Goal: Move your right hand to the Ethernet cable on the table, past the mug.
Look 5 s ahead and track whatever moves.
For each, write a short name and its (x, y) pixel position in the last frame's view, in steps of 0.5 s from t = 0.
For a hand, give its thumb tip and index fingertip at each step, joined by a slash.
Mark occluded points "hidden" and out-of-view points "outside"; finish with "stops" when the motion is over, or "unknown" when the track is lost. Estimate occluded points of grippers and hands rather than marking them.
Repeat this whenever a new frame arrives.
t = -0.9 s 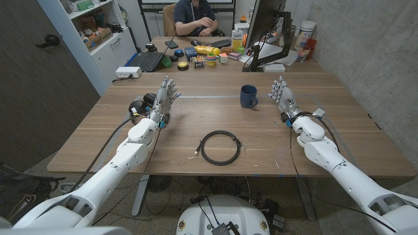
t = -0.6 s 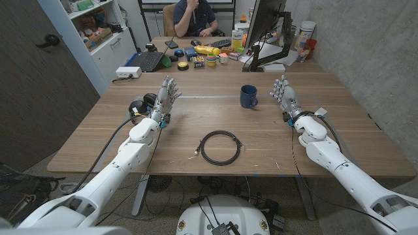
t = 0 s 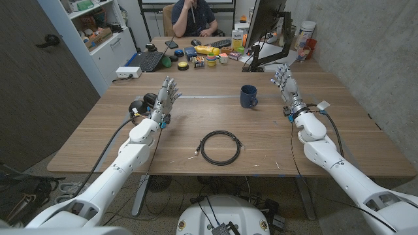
left robot hand: (182, 94)/(173, 79) (182, 94)/(174, 79) (182, 94)/(174, 79) (181, 94)/(173, 79) (180, 94)/(172, 79) (179, 95)/(171, 80) (176, 94)/(168, 80) (174, 94)/(166, 80) (172, 94)/(164, 79) stops
right robot hand: (271, 80)/(278, 69) (272, 68)/(278, 57) (270, 63)/(275, 50) (256, 75)/(258, 59) (241, 86)/(240, 67) (227, 97)/(223, 76) (221, 108)/(215, 86) (216, 119)/(208, 95) (212, 129)/(202, 105) (211, 136)/(199, 116) (210, 141)/(198, 125)

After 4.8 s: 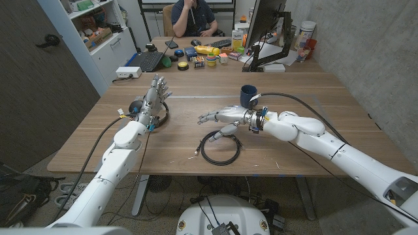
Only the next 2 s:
right robot hand: (210, 140)/(198, 123) (210, 143)/(198, 128) (211, 146)/(198, 133) stops
human hand on the left: (192, 3)/(195, 1) (192, 3)/(195, 1) (192, 3)/(195, 1) (197, 7)/(201, 6) (203, 27)/(207, 29)

